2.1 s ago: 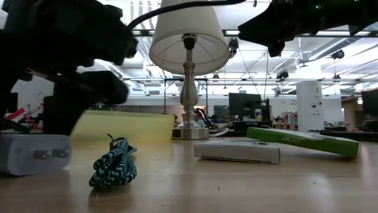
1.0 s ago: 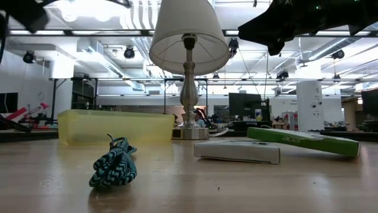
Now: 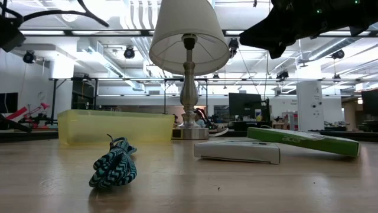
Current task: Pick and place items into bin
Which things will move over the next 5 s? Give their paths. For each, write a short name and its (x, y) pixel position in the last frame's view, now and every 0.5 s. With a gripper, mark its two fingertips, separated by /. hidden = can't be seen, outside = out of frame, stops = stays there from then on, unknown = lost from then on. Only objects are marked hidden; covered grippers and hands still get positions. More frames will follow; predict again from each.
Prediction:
teal and black braided cable: (114, 164) (114, 164) (114, 164) (108, 154) (94, 129) (80, 105) (94, 122) (105, 136) stops
robot's left gripper: outside outside (125, 105)/(99, 86) (136, 149)/(92, 153) (120, 157)/(107, 159) (81, 109)/(80, 109) (104, 86)/(104, 87) (103, 83)/(108, 88) (148, 47)/(157, 43) (162, 5)/outside (160, 8)/(165, 0)
robot's right gripper: (239, 39)/(238, 42) (239, 39)/(238, 42) (239, 40)/(239, 43) (239, 43)/(239, 46) (240, 46)/(240, 48) (240, 46)/(240, 49) (240, 46)/(240, 49) (241, 48)/(241, 51) (241, 48)/(241, 51) (291, 48)/(279, 57) outside

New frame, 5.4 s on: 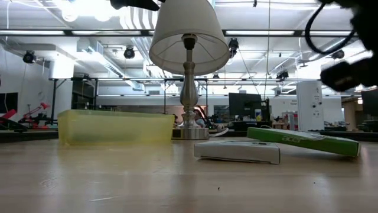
robot's left gripper: (158, 10)/(164, 3) (158, 10)/(164, 3) (158, 11)/(163, 3) (158, 11)/(163, 4) (171, 11)/(176, 2) outside outside outside (167, 5)/(167, 3) (123, 53)/(124, 53) (121, 68)/(124, 70)
robot's right gripper: outside outside outside outside (221, 2)/(220, 2) outside outside outside (222, 19)/(221, 26) (222, 24)/(222, 30) (222, 24)/(222, 30)

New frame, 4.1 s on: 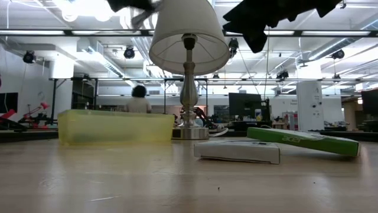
green and white Acer box: (237, 151) (237, 151) (237, 151) (237, 151) (237, 151) (232, 152) (221, 153) (220, 153) (219, 153) (212, 153) (207, 154)
green and white Acer box: (304, 141) (304, 141) (304, 141) (304, 141) (304, 141) (304, 141) (307, 141) (309, 142) (310, 142) (314, 142) (320, 143)
robot's left gripper: (154, 11)/(155, 10) (121, 59)/(122, 60) (123, 67)/(126, 69) (123, 44)/(128, 42) (119, 36)/(124, 33) stops
robot's right gripper: (223, 22)/(223, 29) (222, 24)/(222, 30) (222, 24)/(222, 30) (257, 35)/(251, 54) (287, 80)/(289, 93) (304, 137)/(309, 143) (308, 137)/(312, 146) (315, 148)/(322, 156) (315, 149)/(320, 155) (317, 151)/(318, 153) (332, 144)/(338, 153)

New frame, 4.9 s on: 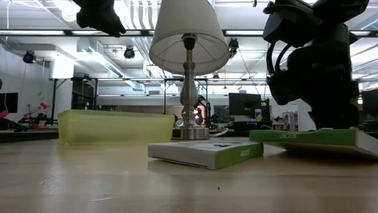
green and white Acer box: (319, 143) (322, 146) (324, 150) stops
robot's left gripper: (120, 36)/(124, 32) (120, 36)/(124, 33) (120, 36)/(124, 33) (120, 37)/(124, 33) (120, 37)/(124, 33) (120, 37)/(124, 33) (120, 37)/(124, 33) (121, 36)/(124, 32) (145, 3)/outside outside outside
robot's right gripper: (324, 147)/(328, 154) (353, 94)/(361, 110) outside outside outside outside outside outside outside outside outside

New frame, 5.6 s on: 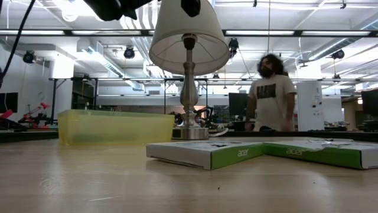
black wall charger: hidden (250, 1) (256, 11) (255, 23) (249, 32) (240, 31) (236, 30) (236, 30) (235, 30) (232, 29) (229, 29)
robot's left gripper: outside outside (219, 31)/(224, 14) (226, 27)/(231, 12) (226, 34)/(232, 19) (226, 35)/(232, 21) (228, 33)/(234, 18) (229, 29)/(235, 14) (227, 31)/(238, 5) (220, 43)/(233, 21) (219, 43)/(230, 25)
robot's right gripper: outside outside (257, 10)/(257, 16) (254, 29)/(253, 30) (249, 38)/(248, 38) (238, 33)/(238, 33) (234, 35)/(234, 34) (233, 35)/(233, 34) (234, 36)/(234, 35) (232, 35)/(232, 33) (228, 30)/(228, 29)

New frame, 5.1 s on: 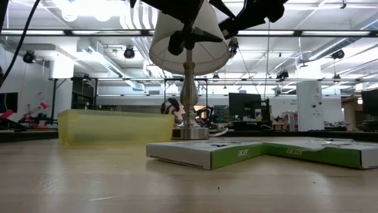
black wall charger: (229, 28) (228, 28) (227, 27) (219, 30) (212, 34) (119, 29) hidden hidden hidden hidden hidden
robot's left gripper: (219, 43)/(230, 25) (221, 38)/(232, 18) (221, 43)/(231, 26) (222, 42)/(228, 31) (216, 46)/(222, 35) (139, 41)/(144, 28) outside outside outside (42, 57)/(43, 46) (99, 28)/(110, 18)
robot's right gripper: (228, 30)/(228, 29) (228, 28)/(227, 27) (227, 28)/(227, 27) (227, 28)/(227, 27) (229, 27)/(229, 26) (237, 33)/(237, 33) (238, 36)/(239, 37) (239, 38)/(239, 38) (240, 39)/(240, 39) (237, 32)/(243, 46) (310, 90)/(327, 105)

